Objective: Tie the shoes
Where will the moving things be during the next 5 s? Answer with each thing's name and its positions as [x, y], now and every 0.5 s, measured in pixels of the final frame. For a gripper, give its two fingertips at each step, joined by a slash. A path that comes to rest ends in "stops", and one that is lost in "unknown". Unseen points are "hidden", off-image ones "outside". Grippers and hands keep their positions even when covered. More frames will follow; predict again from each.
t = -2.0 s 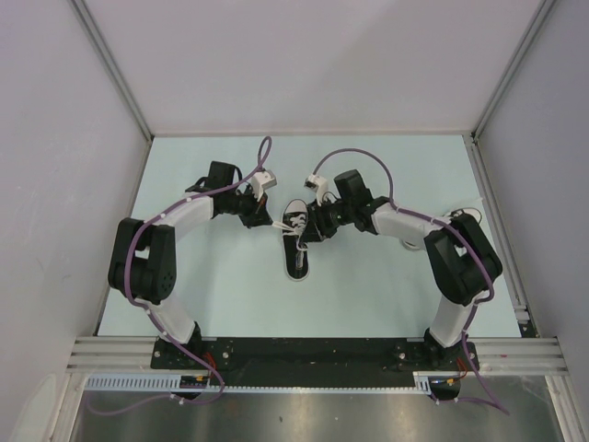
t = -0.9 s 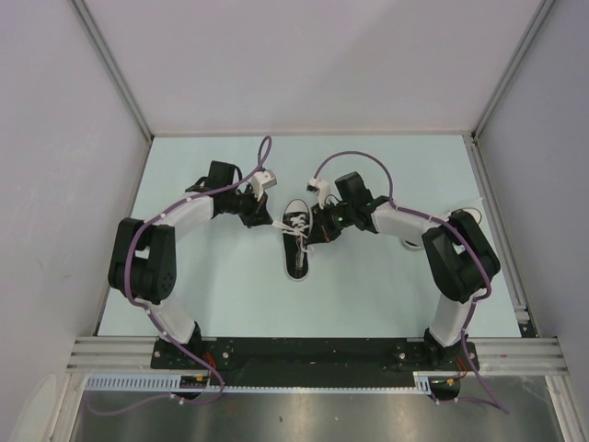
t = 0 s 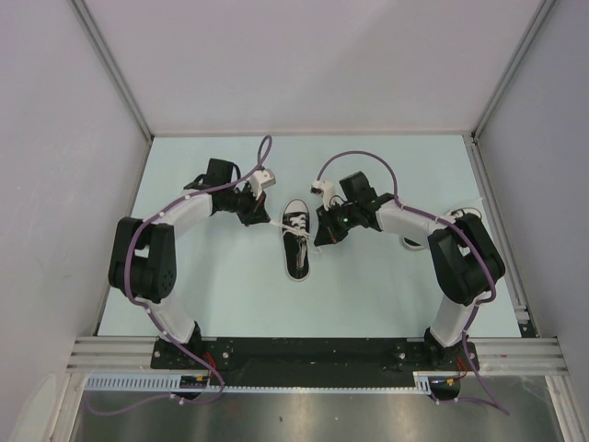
robot's left gripper: [269, 220]/[269, 220] [274, 221]/[274, 221] [277, 222]/[277, 222] [278, 221]/[278, 221] [278, 221]/[278, 221] [278, 220]/[278, 222] [277, 214]/[281, 221] [276, 210]/[282, 219] [275, 219]/[282, 227] [279, 216]/[285, 223] [286, 219]/[292, 226]
robot's right gripper: [316, 243]/[316, 243] [317, 237]/[321, 233] [304, 232]/[307, 228] [302, 235]/[305, 232] [306, 234]/[306, 234] [308, 235]/[308, 235] [312, 238]/[312, 238] [319, 239]/[319, 239] [334, 248]/[334, 248] [340, 254]/[340, 254] [343, 257]/[343, 257]

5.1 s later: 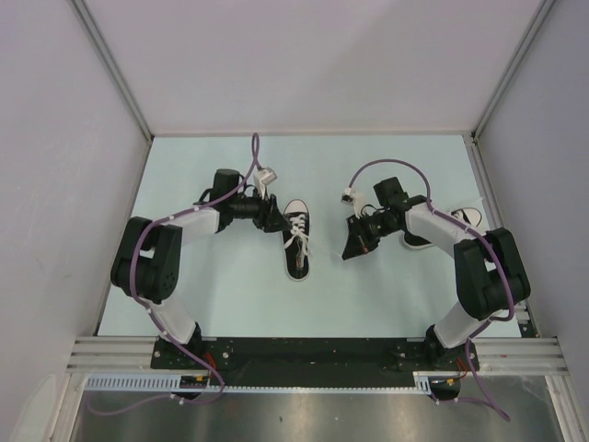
robot's left gripper: [286, 220]/[292, 226] [290, 220]/[297, 228] [298, 227]/[300, 228] [299, 228]/[299, 228] [299, 227]/[299, 227] [299, 227]/[299, 227] [299, 227]/[299, 227] [299, 227]/[299, 227] [295, 226]/[295, 226] [291, 225]/[291, 225] [287, 224]/[287, 224]
robot's right gripper: [343, 257]/[343, 257] [344, 256]/[344, 256] [343, 254]/[343, 254] [323, 247]/[327, 245] [306, 240]/[311, 240] [301, 242]/[306, 241] [300, 243]/[305, 242] [300, 242]/[302, 241] [306, 243]/[306, 243] stops

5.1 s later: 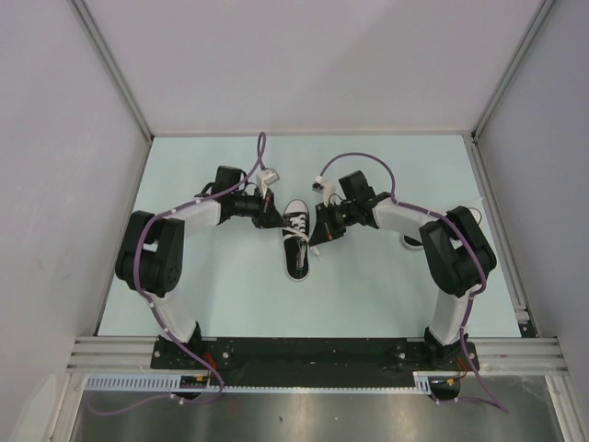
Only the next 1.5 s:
robot's left gripper: [287, 224]/[287, 224] [282, 224]/[282, 224] [282, 223]/[282, 223] [263, 172]/[279, 188]
robot's right gripper: [310, 244]/[310, 244] [310, 244]/[310, 244] [309, 244]/[309, 244] [315, 202]/[330, 189]

